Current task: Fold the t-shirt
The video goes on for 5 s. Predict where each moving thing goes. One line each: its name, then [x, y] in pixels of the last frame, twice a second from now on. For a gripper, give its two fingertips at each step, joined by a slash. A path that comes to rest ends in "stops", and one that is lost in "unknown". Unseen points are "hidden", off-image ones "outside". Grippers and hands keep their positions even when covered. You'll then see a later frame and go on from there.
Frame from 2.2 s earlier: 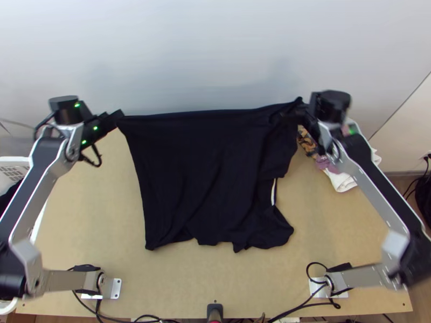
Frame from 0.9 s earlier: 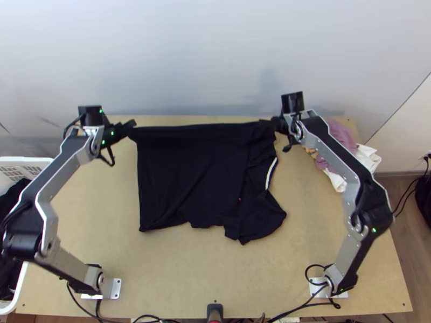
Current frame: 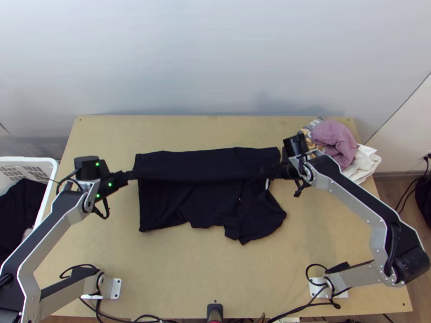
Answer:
robot's left gripper: [128, 175]/[128, 175] [122, 190]/[138, 183] [128, 204]/[147, 199] [137, 219]/[156, 219] [144, 222]/[155, 223] [140, 213]/[140, 213] [128, 207]/[128, 207] [123, 205]/[123, 205] [122, 201]/[122, 201] [121, 196]/[121, 196] [125, 192]/[125, 192]
robot's right gripper: [276, 171]/[276, 171] [266, 178]/[285, 178] [269, 174]/[293, 175] [272, 182]/[297, 181] [272, 191]/[296, 189] [261, 223]/[283, 217] [251, 243]/[270, 229] [229, 243]/[242, 227] [228, 239]/[233, 232] [237, 219]/[237, 219] [247, 187]/[247, 187]

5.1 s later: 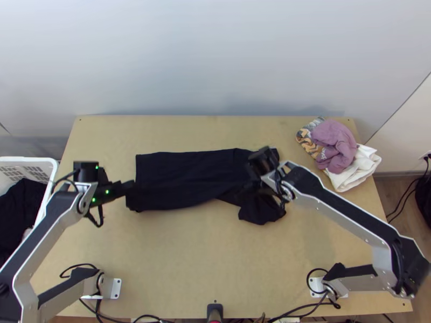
black t-shirt: [207, 182] [203, 174] [205, 169] [206, 169] [207, 170] [207, 170] [207, 170] [208, 167] stops
robot's left gripper: [126, 188]/[126, 188] [126, 158]/[126, 158] [134, 144]/[134, 144] [132, 141]/[142, 135] [126, 163]/[141, 156] [128, 173]/[146, 166] [131, 171]/[148, 164] [131, 171]/[148, 163] [131, 173]/[149, 165] [133, 174]/[151, 166] [136, 170]/[154, 164]
robot's right gripper: [247, 183]/[247, 183] [242, 158]/[242, 158] [239, 149]/[240, 148] [234, 144]/[254, 143] [239, 140]/[263, 139] [240, 167]/[264, 160] [240, 176]/[257, 169] [256, 156]/[257, 156] [261, 133]/[263, 132] [261, 148]/[276, 147] [236, 142]/[261, 140]

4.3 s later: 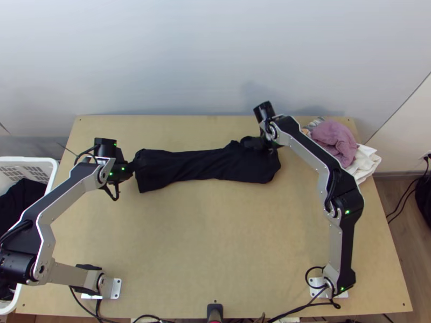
black t-shirt: [209, 164] [209, 164] [209, 164] [209, 164] [209, 164] [207, 162] [203, 160] [190, 159] [181, 157] [201, 155] [208, 159]
robot's left gripper: [131, 174]/[149, 167] [135, 170]/[153, 163] [137, 172]/[156, 167] [145, 176]/[158, 173] [151, 168]/[153, 168] [148, 155]/[150, 155] [146, 151]/[148, 151] [124, 151]/[126, 150] [130, 141]/[131, 141] [192, 133]/[193, 133] [223, 147]/[225, 147]
robot's right gripper: [261, 145]/[271, 144] [244, 143]/[268, 142] [228, 144]/[252, 140] [222, 142]/[247, 137] [213, 159]/[235, 152] [209, 171]/[229, 164] [208, 166]/[229, 160] [218, 140]/[242, 136] [242, 139]/[268, 137] [251, 143]/[276, 141] [257, 141]/[283, 140]

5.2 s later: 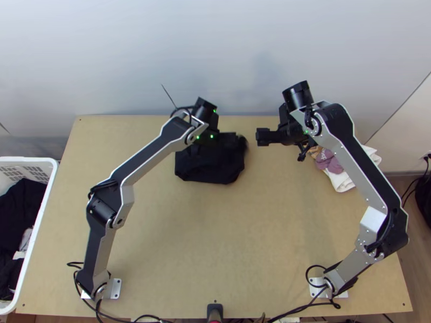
black t-shirt: [211, 160] [211, 161] [211, 161] [211, 161] [211, 161] [211, 161] [213, 160] [214, 159] [215, 154] [222, 126] [300, 99]
robot's left gripper: [221, 144]/[237, 144] [190, 116]/[211, 111] [150, 119]/[170, 111] [133, 133]/[153, 124] [122, 138]/[141, 128] [117, 145]/[135, 133] [115, 148]/[132, 136] [115, 148]/[132, 136] [114, 146]/[131, 134] [113, 146]/[130, 134] [110, 152]/[127, 139]
robot's right gripper: [257, 141]/[283, 140] [236, 138]/[261, 135] [196, 161]/[217, 154] [193, 174]/[214, 166] [202, 174]/[219, 156] [204, 190]/[213, 168] [205, 185]/[211, 163] [207, 171]/[210, 160] [212, 154]/[213, 151] [217, 123]/[220, 120] [304, 97]/[309, 95]

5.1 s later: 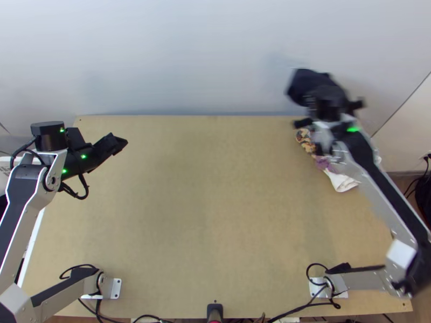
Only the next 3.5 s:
black t-shirt: [319, 94] [358, 115] [354, 134] [348, 137] stops
robot's left gripper: [110, 153]/[128, 141] [110, 163]/[128, 151] [107, 169]/[124, 156] [106, 169]/[123, 156] [101, 165]/[119, 152] [74, 174]/[99, 166] [76, 194]/[101, 186] [88, 201]/[112, 196]
robot's right gripper: [326, 98]/[331, 96] [390, 121]/[395, 120] [348, 128]/[352, 127] [329, 142]/[349, 137] [323, 126]/[353, 124] [308, 150]/[340, 149] [307, 188]/[336, 186] [318, 192]/[347, 194]

